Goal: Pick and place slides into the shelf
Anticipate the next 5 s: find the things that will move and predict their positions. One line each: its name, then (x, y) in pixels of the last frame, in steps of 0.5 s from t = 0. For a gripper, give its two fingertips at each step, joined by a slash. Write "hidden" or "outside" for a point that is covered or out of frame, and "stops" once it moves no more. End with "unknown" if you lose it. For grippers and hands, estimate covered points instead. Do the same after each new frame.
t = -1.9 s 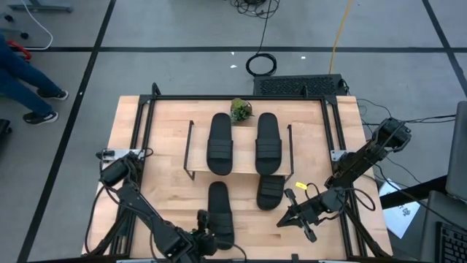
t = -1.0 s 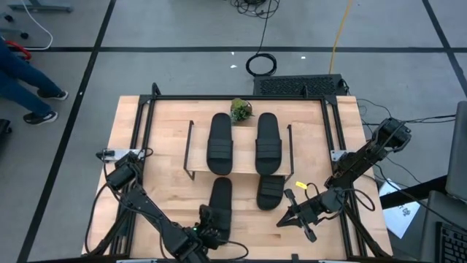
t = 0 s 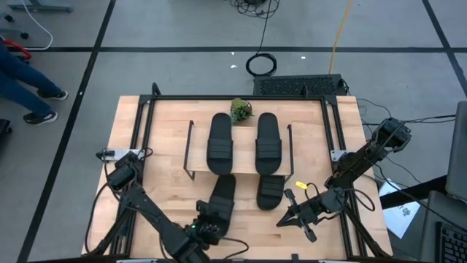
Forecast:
black slide sandal: (220, 205) (215, 208) (212, 211) (212, 212) (213, 210) (216, 205) (217, 200) (217, 197) (217, 194) (218, 186) (218, 180)
robot's left gripper: (218, 213)/(218, 213) (209, 222)/(209, 224) (206, 225)/(206, 228) (206, 222)/(204, 236) (213, 213)/(209, 226) (215, 205)/(212, 216) (216, 199)/(214, 208) (212, 204)/(212, 204) (217, 194)/(217, 194) (220, 182)/(220, 182) (218, 178)/(218, 178)

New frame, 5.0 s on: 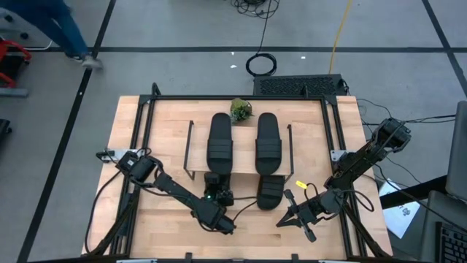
robot's left gripper: (218, 178)/(218, 178) (219, 178)/(219, 179) (217, 179)/(218, 184) (215, 177)/(216, 187) (215, 193)/(215, 204) (212, 220)/(212, 221) (212, 211)/(212, 211) (214, 204)/(214, 204) (214, 201)/(214, 201) (203, 210)/(203, 210) (193, 187)/(193, 187)
robot's right gripper: (276, 227)/(276, 227) (276, 227)/(276, 227) (276, 227)/(276, 227) (276, 227)/(276, 227) (276, 227)/(276, 227) (276, 227)/(276, 227) (276, 227)/(276, 227) (276, 227)/(276, 227) (276, 227)/(276, 227) (277, 227)/(277, 227) (287, 229)/(287, 229)

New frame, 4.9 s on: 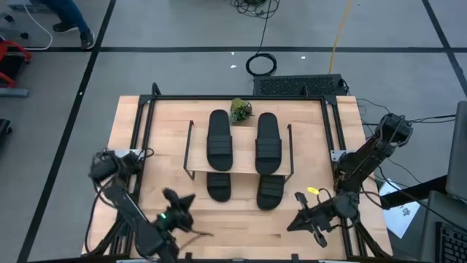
robot's left gripper: (195, 195)/(195, 195) (181, 160)/(181, 160) (176, 155)/(176, 155) (177, 154)/(177, 154) (183, 160)/(183, 160) (189, 166)/(189, 166) (192, 172)/(192, 172) (187, 167)/(187, 167) (181, 183)/(181, 183) (186, 208)/(186, 209) (188, 207)/(188, 207)
robot's right gripper: (287, 231)/(287, 231) (283, 223)/(283, 223) (289, 197)/(289, 197) (283, 190)/(283, 190) (280, 189)/(280, 189) (280, 184)/(280, 184) (280, 183)/(280, 183) (279, 186)/(279, 186) (283, 211)/(283, 211) (279, 229)/(279, 229) (262, 221)/(262, 221)

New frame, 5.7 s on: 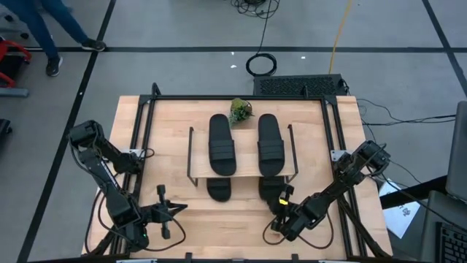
robot's left gripper: (188, 207)/(188, 207) (186, 208)/(186, 208) (183, 199)/(183, 199) (183, 200)/(183, 200) (182, 194)/(182, 194) (187, 179)/(187, 179) (187, 180)/(187, 180) (187, 181)/(187, 181) (185, 183)/(185, 183) (178, 173)/(178, 173) (188, 171)/(188, 171)
robot's right gripper: (266, 202)/(266, 202) (274, 227)/(274, 227) (295, 201)/(295, 201) (305, 171)/(305, 171) (294, 176)/(294, 176) (288, 175)/(288, 175) (295, 161)/(295, 161) (303, 151)/(303, 151) (291, 161)/(291, 161) (290, 165)/(290, 165) (290, 166)/(290, 166)

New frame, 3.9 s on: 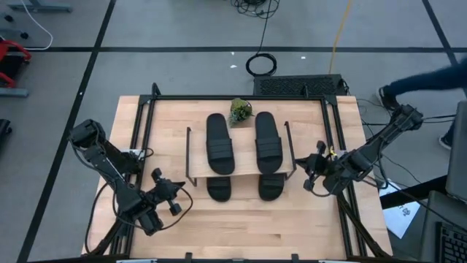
black slide sandal: (268, 143) (268, 144) (267, 144) (270, 147) (274, 153) stops
robot's left gripper: (186, 183)/(186, 183) (179, 176)/(179, 176) (184, 170)/(184, 170) (193, 174)/(193, 174) (197, 177)/(197, 177) (192, 178)/(192, 178) (192, 177)/(192, 177) (182, 170)/(182, 170) (175, 157)/(175, 157) (176, 170)/(176, 170) (194, 189)/(194, 189)
robot's right gripper: (293, 160)/(293, 160) (290, 165)/(290, 165) (290, 165)/(290, 165) (290, 172)/(290, 172) (292, 179)/(292, 179) (292, 177)/(292, 177) (294, 171)/(294, 171) (298, 164)/(298, 164) (306, 148)/(306, 148) (306, 171)/(306, 171) (303, 191)/(303, 191)

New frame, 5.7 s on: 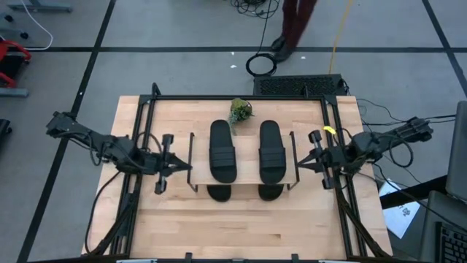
robot's left gripper: (194, 168)/(194, 168) (184, 159)/(184, 159) (180, 159)/(180, 159) (180, 158)/(180, 158) (177, 158)/(177, 158) (175, 156)/(175, 156) (180, 159)/(180, 159) (179, 164)/(179, 164) stops
robot's right gripper: (295, 165)/(295, 165) (302, 164)/(302, 164) (308, 161)/(308, 161) (307, 163)/(307, 163) (302, 163)/(302, 163) (300, 160)/(300, 160) (296, 163)/(296, 163) (299, 165)/(299, 165) stops

